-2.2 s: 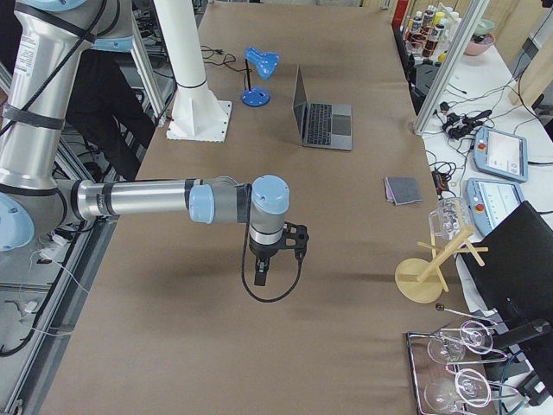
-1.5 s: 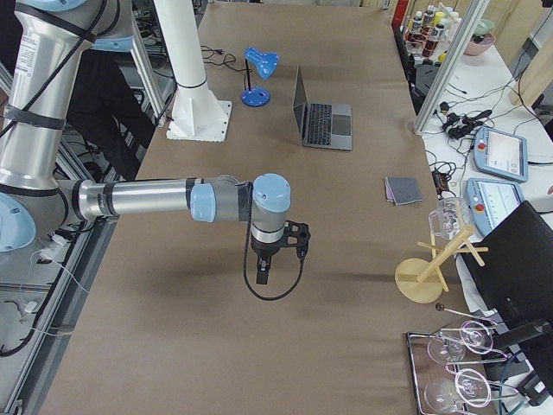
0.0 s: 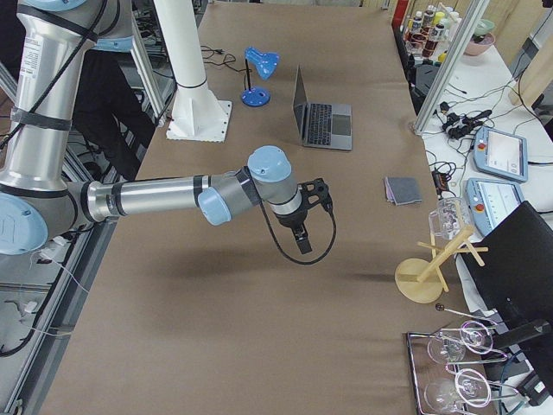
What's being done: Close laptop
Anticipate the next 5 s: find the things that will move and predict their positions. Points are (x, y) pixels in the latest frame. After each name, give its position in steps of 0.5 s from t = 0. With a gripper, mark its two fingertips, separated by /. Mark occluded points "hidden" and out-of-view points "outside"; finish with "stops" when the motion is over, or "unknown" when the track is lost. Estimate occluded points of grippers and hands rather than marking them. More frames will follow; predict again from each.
robot's left gripper: outside outside outside/(318, 1) (312, 23)/(312, 23) (300, 43)/(300, 43) (294, 59)/(294, 59) (286, 79)/(286, 79) (284, 82)/(284, 82) (285, 81)/(285, 81) (290, 78)/(290, 78) (296, 76)/(296, 76)
robot's right gripper: (299, 224)/(308, 250) (298, 222)/(306, 245) (297, 212)/(298, 219) (290, 184)/(290, 184) (286, 157)/(286, 157) (281, 135)/(281, 135) (279, 124)/(279, 124) (284, 115)/(284, 115) (287, 113)/(287, 113) stops

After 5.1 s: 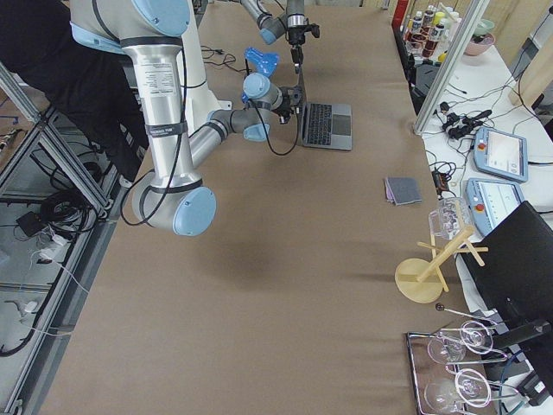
robot's left gripper: (298, 75)/(298, 75) (303, 75)/(303, 75) (308, 76)/(308, 76) (316, 81)/(316, 81) (327, 83)/(327, 83) (336, 87)/(336, 87) (342, 92)/(342, 92) (342, 101)/(342, 101) (343, 85)/(343, 85) (341, 52)/(340, 55) (337, 14)/(332, 22)
robot's right gripper: (292, 113)/(292, 113) (302, 109)/(302, 109) (320, 111)/(320, 111) (330, 115)/(330, 115) (332, 121)/(332, 121) (335, 126)/(335, 126) (337, 133)/(337, 133) (339, 141)/(339, 141) (343, 136)/(343, 136) (349, 157)/(349, 162) (342, 202)/(347, 225)

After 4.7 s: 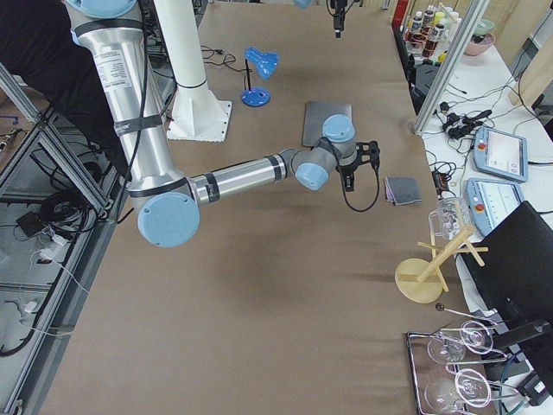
robot's left gripper: (340, 33)/(337, 39) outside/(329, 8) outside outside stops
robot's right gripper: (350, 176)/(351, 189) (333, 227)/(340, 253) (315, 267)/(323, 297) (277, 313)/(285, 345) (273, 304)/(280, 337) (275, 277)/(279, 309) (275, 274)/(280, 306) stops

